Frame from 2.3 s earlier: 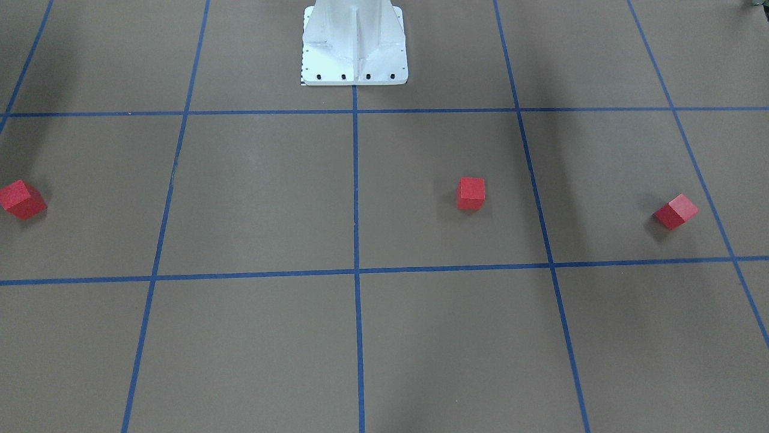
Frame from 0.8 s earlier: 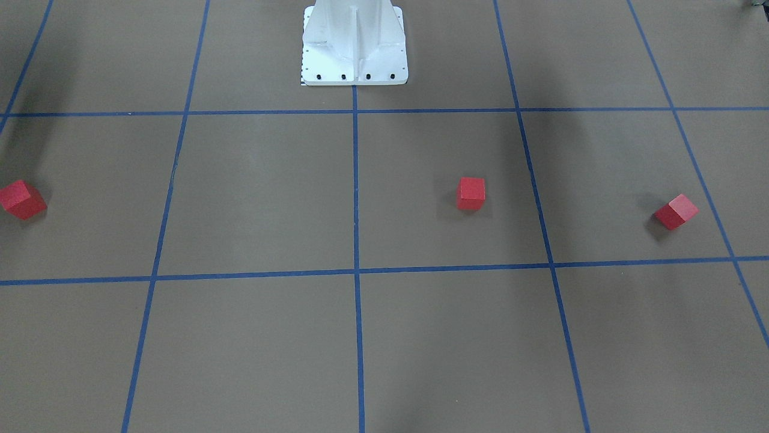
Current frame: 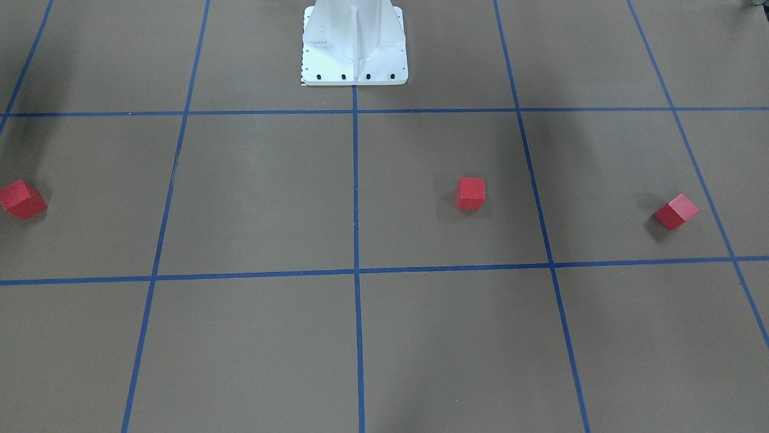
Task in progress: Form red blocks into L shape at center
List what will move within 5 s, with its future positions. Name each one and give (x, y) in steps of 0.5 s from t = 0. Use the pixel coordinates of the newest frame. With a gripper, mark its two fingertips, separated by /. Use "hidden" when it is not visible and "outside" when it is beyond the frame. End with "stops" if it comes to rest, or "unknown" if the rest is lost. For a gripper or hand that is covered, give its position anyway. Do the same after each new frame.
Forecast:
red block: (22, 200) (22, 200) (22, 200) (22, 200) (24, 201) (46, 205) (139, 214) (245, 198) (316, 177) (334, 172) (352, 167)
robot's right gripper: outside outside (26, 185)/outside (35, 186)/outside (37, 190)/(6, 203) (48, 195)/(22, 207) (129, 214)/(102, 221) (264, 195)/(237, 198) (346, 165)/(322, 166) (365, 163)/(342, 164) (366, 164)/(343, 164)

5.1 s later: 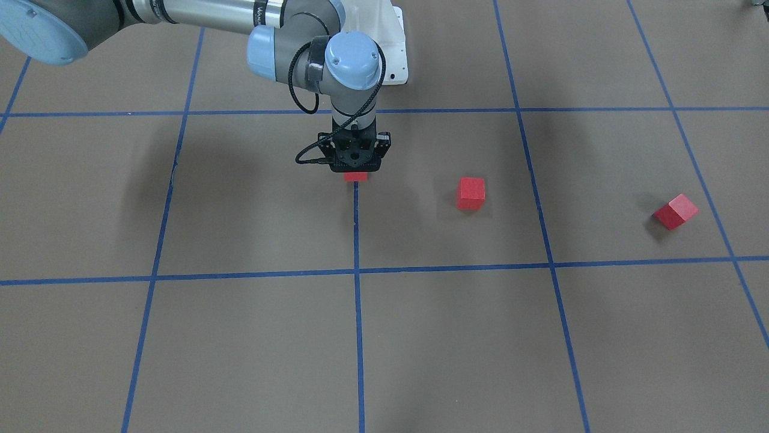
robot's left gripper: outside outside outside outside (717, 180)/(669, 161) (576, 177)/(535, 159) (493, 163)/(454, 155) (490, 178)/(453, 173) (489, 186)/(450, 180) (489, 195)/(451, 189) (481, 198)/(456, 194)
robot's right gripper: (366, 165)/(343, 165) (370, 170)/(342, 170) (378, 168)/(338, 168) (339, 178)/(292, 177) (192, 209)/(134, 215) outside outside outside stops

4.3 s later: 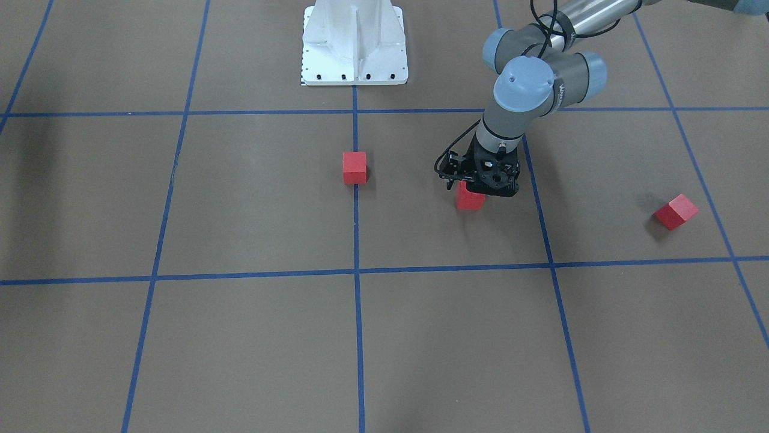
red block: (471, 194) (464, 194) (457, 195) (435, 193) (403, 190) (370, 186) (357, 184) stops
robot's left gripper: (489, 193)/(449, 187) (485, 197)/(453, 192) (475, 198)/(452, 195) (442, 196)/(417, 194) (387, 196)/(362, 195) (371, 189)/(347, 188) (367, 184)/(343, 184) stops

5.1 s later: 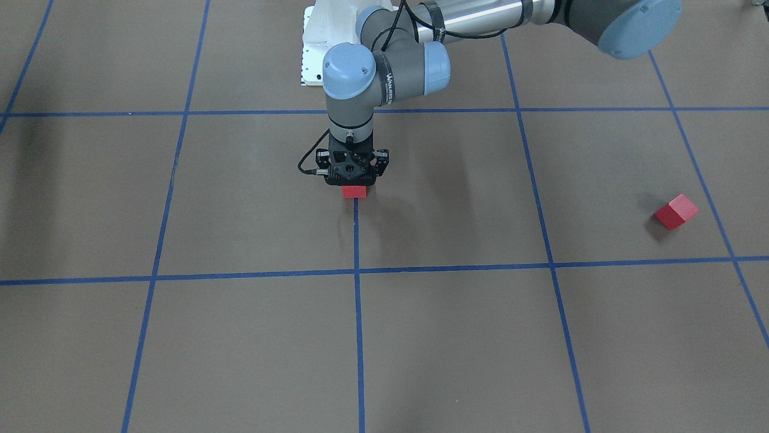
robot's left gripper: (365, 184)/(342, 183) (366, 184)/(342, 184) (366, 184)/(342, 184) (365, 185)/(342, 184) (371, 184)/(335, 183) (374, 186)/(331, 184) (397, 199)/(352, 191) (489, 214)/(444, 198) (613, 218)/(566, 196) (696, 205)/(655, 177) (707, 205)/(678, 176)

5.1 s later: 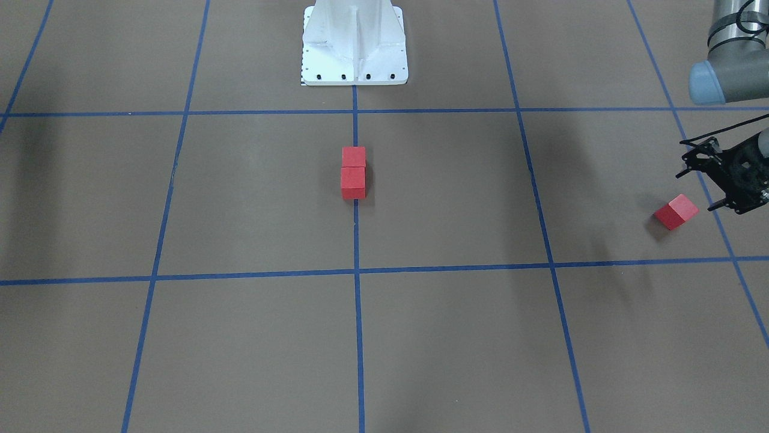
red block: (675, 212) (675, 212) (675, 212) (675, 212) (675, 212) (673, 214) (655, 228) (638, 242) (596, 248) (528, 247) (470, 238)
robot's left gripper: (708, 207)/(680, 178) (714, 216)/(680, 186) (716, 221)/(681, 194) (710, 224)/(675, 197) (699, 225)/(665, 197) (694, 222)/(661, 195) (683, 216)/(663, 199) (664, 235)/(644, 218) (607, 270)/(587, 247) (536, 272)/(517, 245) (467, 244)/(453, 220)

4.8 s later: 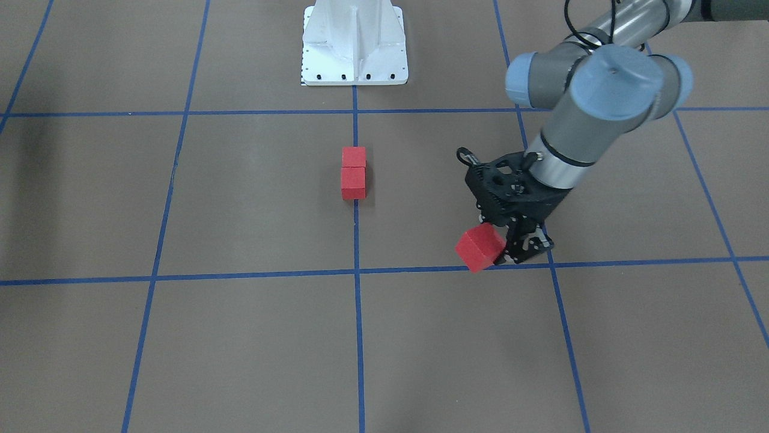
red block: (481, 247) (446, 219) (413, 194) (389, 184) (381, 186) (378, 182) stops
robot's left gripper: (495, 260)/(479, 234) (434, 220)/(423, 197) (428, 209)/(424, 186) (402, 200)/(402, 178) (393, 200)/(394, 178) stops

